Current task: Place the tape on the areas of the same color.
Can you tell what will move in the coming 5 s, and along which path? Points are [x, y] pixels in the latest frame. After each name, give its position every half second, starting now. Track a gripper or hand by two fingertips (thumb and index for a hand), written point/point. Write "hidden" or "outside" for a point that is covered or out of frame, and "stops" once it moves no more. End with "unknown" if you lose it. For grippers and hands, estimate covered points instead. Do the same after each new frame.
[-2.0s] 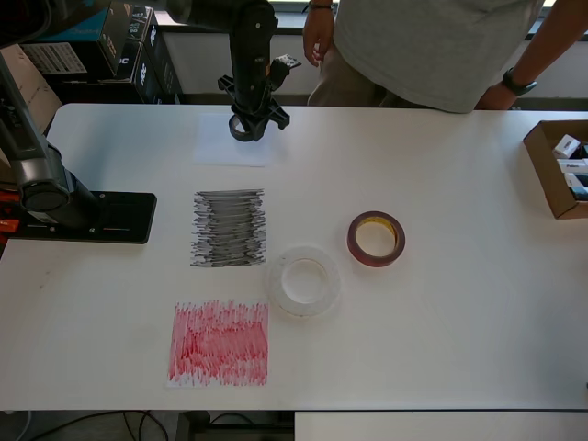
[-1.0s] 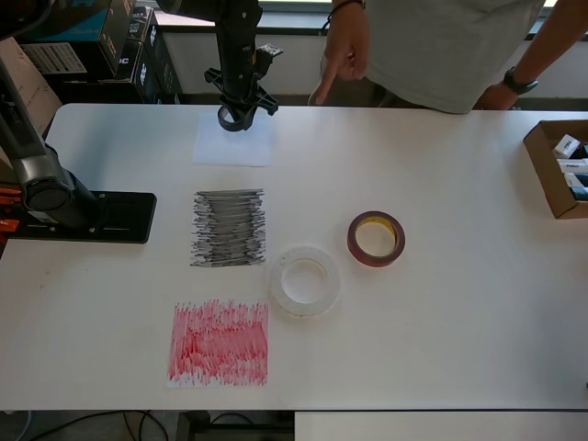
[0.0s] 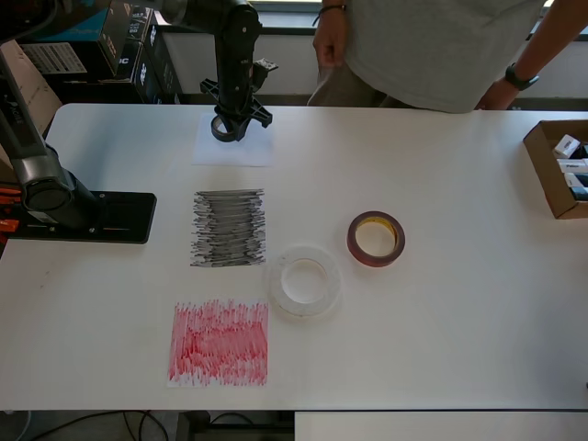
black tape roll: [226, 128] [212, 139] [206, 155] [210, 179] [215, 203] [220, 218] [224, 221] [228, 227] [230, 226] stops
human hand on the left: [322, 63]/[329, 67] [322, 51]/[321, 53] [323, 43]/[317, 45] stops
robot's right gripper: [235, 132]/[238, 134] [233, 140]/[236, 142] [205, 156]/[208, 158] [219, 189]/[222, 191] [224, 221]/[227, 224] [230, 215]/[233, 217] [226, 226]/[229, 229] [228, 231]/[231, 233] [238, 228]/[241, 230] stops

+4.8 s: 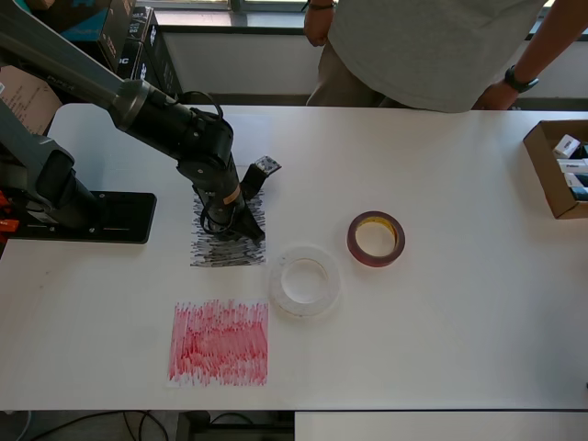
robot's right gripper: [235, 228]/[238, 231] [236, 231]/[239, 233] [236, 231]/[239, 233] [236, 230]/[240, 234] [235, 229]/[241, 235] [242, 227]/[249, 233] [225, 200]/[233, 205] [267, 207]/[273, 213] [315, 220]/[321, 226] [350, 228]/[356, 235] [351, 222]/[358, 229]

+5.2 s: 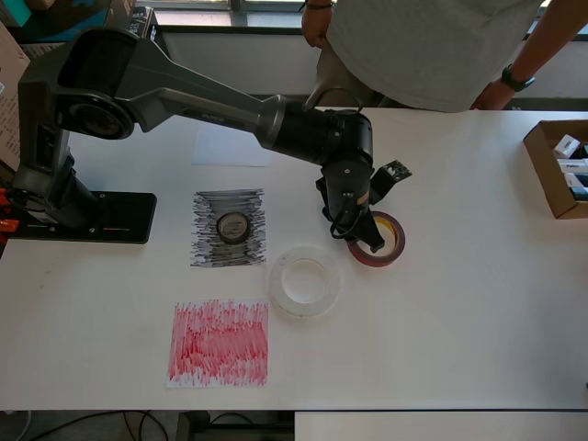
red tape roll: [376, 239] [376, 239] [376, 239] [376, 239] [372, 238] [371, 238] [369, 238] [368, 238] [366, 239] [366, 226] [366, 233]
robot's right gripper: [346, 230]/[352, 237] [360, 210]/[367, 216] [357, 214]/[364, 220] [356, 215]/[362, 222] [351, 216]/[357, 222] [351, 212]/[357, 218] [351, 213]/[355, 217] [349, 220]/[352, 224] [349, 220]/[352, 224] [350, 198]/[354, 201] [348, 203]/[352, 207]

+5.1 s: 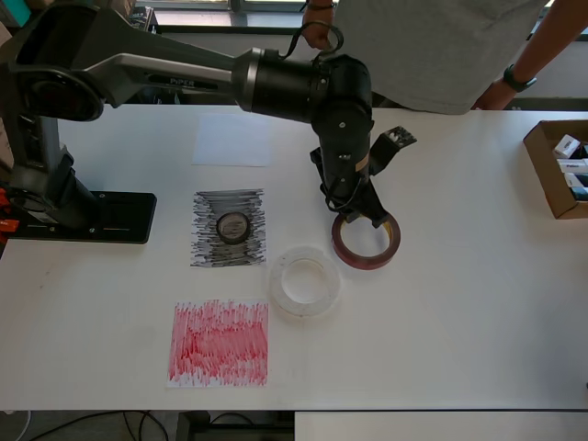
red tape roll: [366, 237] [353, 300] [340, 362] [320, 352] [293, 337] [248, 311] [239, 333] [231, 350] [232, 344] [232, 345] [225, 340]
robot's right gripper: [347, 212]/[351, 216] [333, 297]/[338, 302] [317, 319]/[322, 324] [290, 311]/[294, 316] [274, 299]/[279, 303] [217, 271]/[221, 274] [205, 312]/[208, 316] [215, 322]/[219, 326] [216, 318]/[220, 322] [216, 318]/[219, 322] [199, 310]/[203, 313]

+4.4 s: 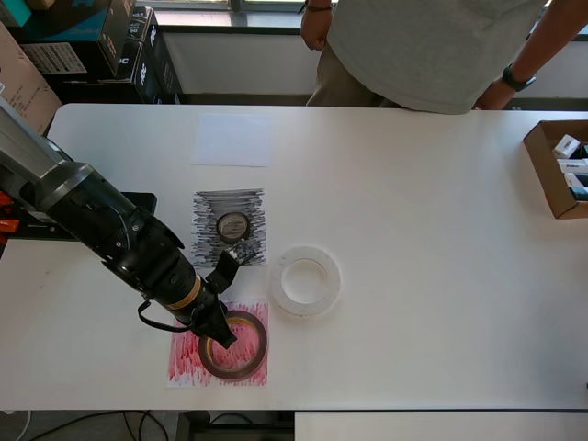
red tape roll: [233, 346] [226, 341] [219, 337] [214, 333] [216, 336] stops
robot's right gripper: [216, 319]/[220, 322] [201, 311]/[204, 314] [197, 308]/[201, 311] [196, 307]/[200, 311] [199, 309]/[203, 313] [195, 310]/[201, 316] [225, 275]/[232, 281] [261, 279]/[267, 286] [280, 257]/[286, 263] [284, 242]/[290, 248] [282, 246]/[290, 255]

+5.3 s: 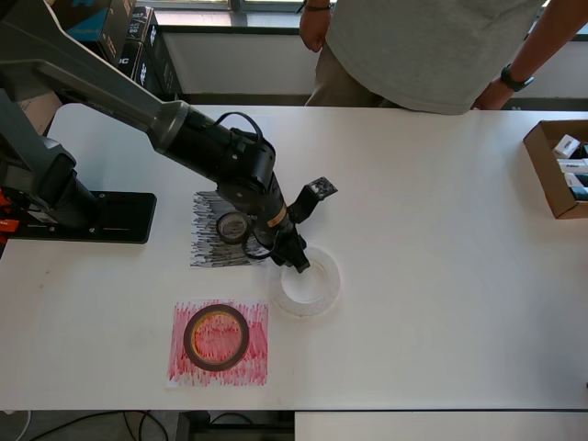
translucent white tape roll: [304, 282] [315, 287] [315, 287] [315, 287] [314, 287] [311, 288] [314, 254] [306, 196] [282, 148] [252, 130] [241, 135]
robot's right gripper: [282, 246]/[291, 255] [295, 264]/[303, 274] [292, 256]/[300, 266] [291, 256]/[299, 266] [293, 259]/[300, 267] [291, 260]/[297, 266] [295, 228]/[301, 234] [288, 173]/[294, 177] [261, 124]/[268, 127] [225, 121]/[232, 124] [213, 126]/[220, 128]

